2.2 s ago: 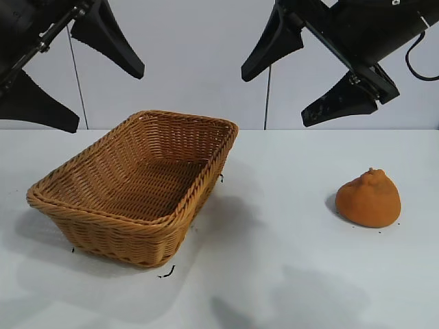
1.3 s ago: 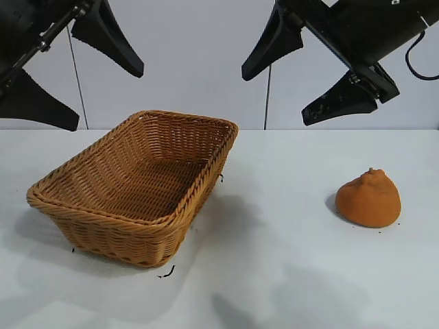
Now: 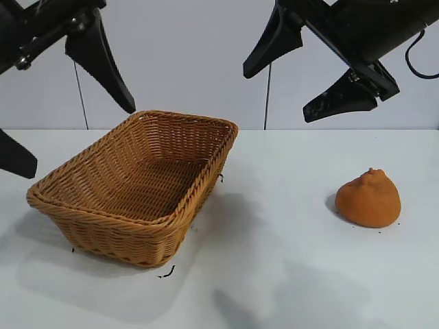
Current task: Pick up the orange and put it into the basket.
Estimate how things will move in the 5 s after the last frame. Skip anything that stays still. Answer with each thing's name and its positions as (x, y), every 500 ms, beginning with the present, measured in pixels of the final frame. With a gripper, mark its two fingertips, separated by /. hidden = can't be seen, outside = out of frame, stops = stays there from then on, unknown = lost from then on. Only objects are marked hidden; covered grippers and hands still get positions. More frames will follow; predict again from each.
brown wicker basket: (133, 188) (133, 188) (133, 188) (133, 188) (133, 188) (133, 188) (133, 188) (138, 174) (144, 155) (155, 147) (179, 179)
left gripper: (34, 172)/(132, 111) (21, 203)/(115, 136) (42, 230)/(117, 159) (49, 234)/(115, 168) (47, 253)/(112, 190) (57, 269)/(112, 209) (77, 269)/(112, 223) (85, 233)/(102, 204) (81, 199)/(93, 178) (76, 173)/(86, 162) (72, 175)/(89, 180)

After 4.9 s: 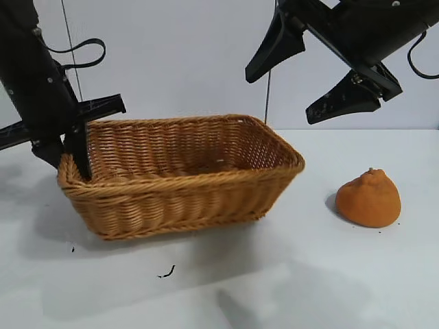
brown wicker basket: (179, 177) (182, 188) (185, 197) stops
left gripper: (71, 175)/(88, 180) (76, 179)/(93, 185) (76, 190)/(102, 194) (64, 187)/(120, 183) (52, 158)/(122, 145) (22, 83)/(81, 80) (0, 86)/(14, 85) outside outside outside outside
right gripper: (248, 79)/(309, 119) (248, 79)/(309, 119) (248, 79)/(309, 119) (248, 79)/(309, 119) (248, 79)/(309, 119) (248, 79)/(309, 119) (248, 80)/(309, 119) (248, 80)/(309, 119) (248, 80)/(309, 119) (249, 79)/(309, 118) (276, 96)/(339, 123)

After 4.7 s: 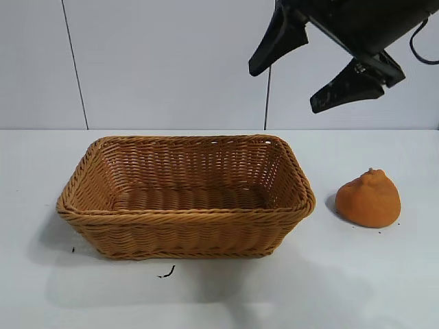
orange with knobby top: (368, 199) (368, 199) (368, 199) (368, 197) (375, 170) (376, 109) (318, 65) (225, 96) (188, 167) (192, 197) (192, 197)
right gripper: (252, 72)/(313, 108) (295, 114)/(359, 135) (339, 157)/(406, 161) (352, 196)/(395, 193) (372, 176)/(394, 166) (374, 115)/(398, 104) (315, 72)/(339, 60) (223, 103)/(245, 92) (186, 172)/(207, 162) (166, 193)/(225, 190) (223, 143)/(283, 138)

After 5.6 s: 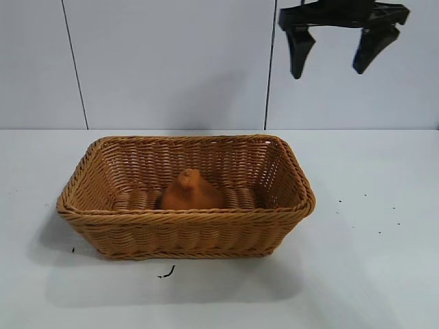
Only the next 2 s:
right gripper: (296, 77)/(359, 73) (350, 101)/(409, 98) (422, 131)/(438, 131) outside outside

